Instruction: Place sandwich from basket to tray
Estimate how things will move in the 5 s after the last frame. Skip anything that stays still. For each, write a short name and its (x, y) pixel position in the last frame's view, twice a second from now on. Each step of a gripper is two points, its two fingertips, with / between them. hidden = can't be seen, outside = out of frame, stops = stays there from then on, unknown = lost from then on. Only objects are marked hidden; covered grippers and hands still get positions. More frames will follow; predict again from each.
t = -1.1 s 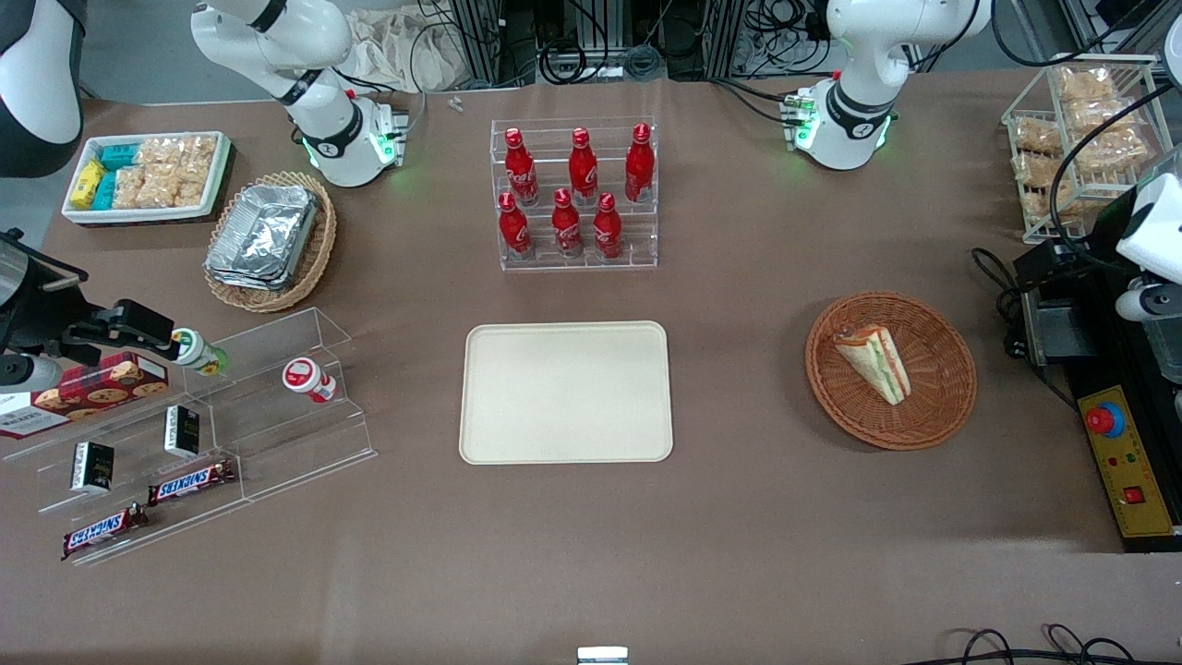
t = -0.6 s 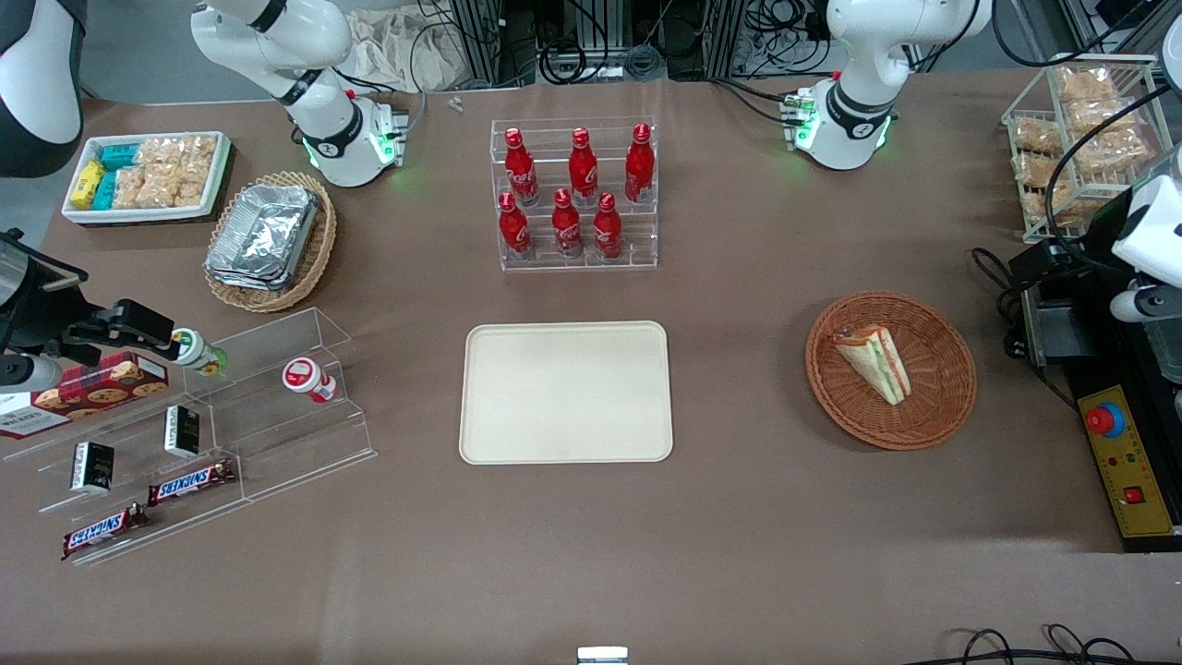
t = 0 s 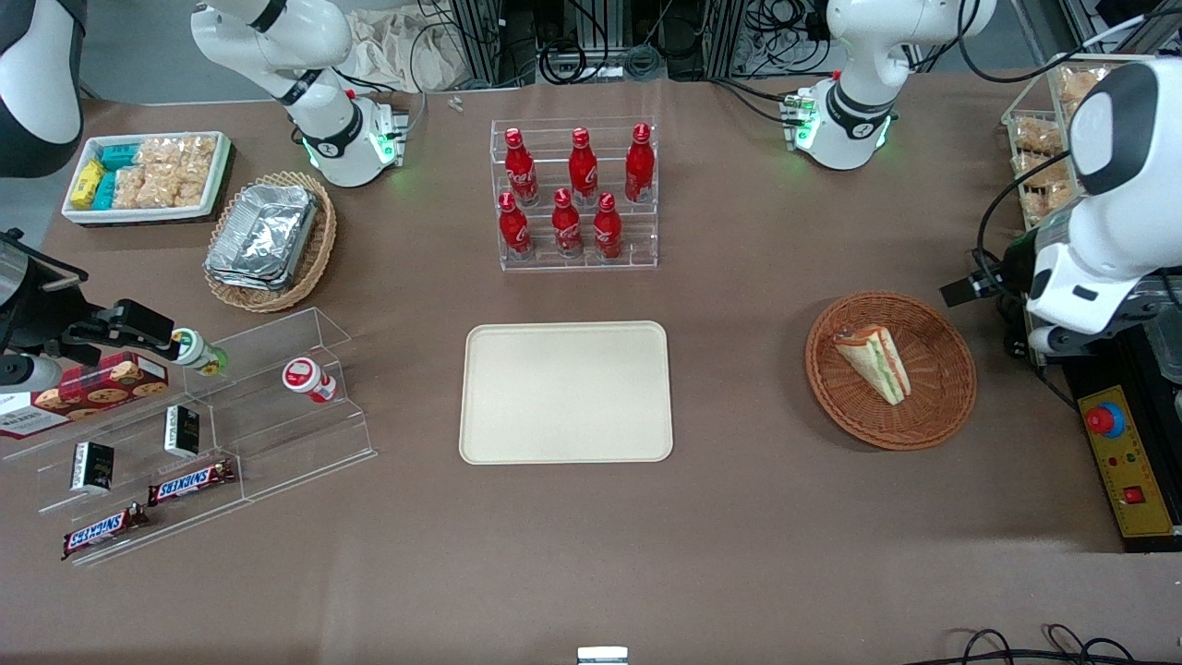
wrapped triangular sandwich: (875, 362) (875, 362) (875, 362) (875, 362) (875, 360) (883, 348) (908, 336) (856, 334) (758, 351) (678, 382) hidden
gripper: (947, 300)/(1005, 276) (906, 323)/(953, 296) (880, 342)/(920, 314) (861, 363)/(898, 335) (863, 360)/(882, 343) (876, 337)/(884, 330) (925, 317)/(933, 312) (847, 312)/(856, 309) (736, 323)/(745, 322) (657, 358)/(665, 357) (635, 371)/(642, 371)

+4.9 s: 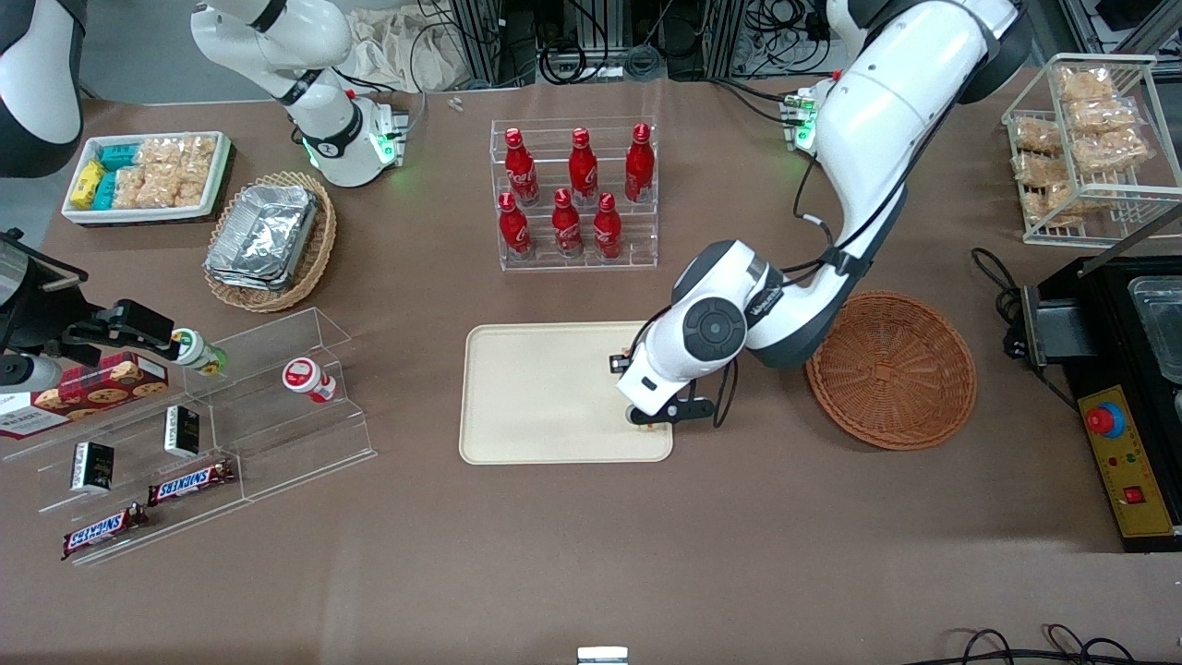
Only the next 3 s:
gripper: (635, 369)/(643, 368) (635, 374)/(643, 373) (650, 359)/(695, 353) (755, 339)/(816, 328) (875, 305)/(945, 301) (943, 294)/(1016, 289) (982, 294)/(1054, 284)

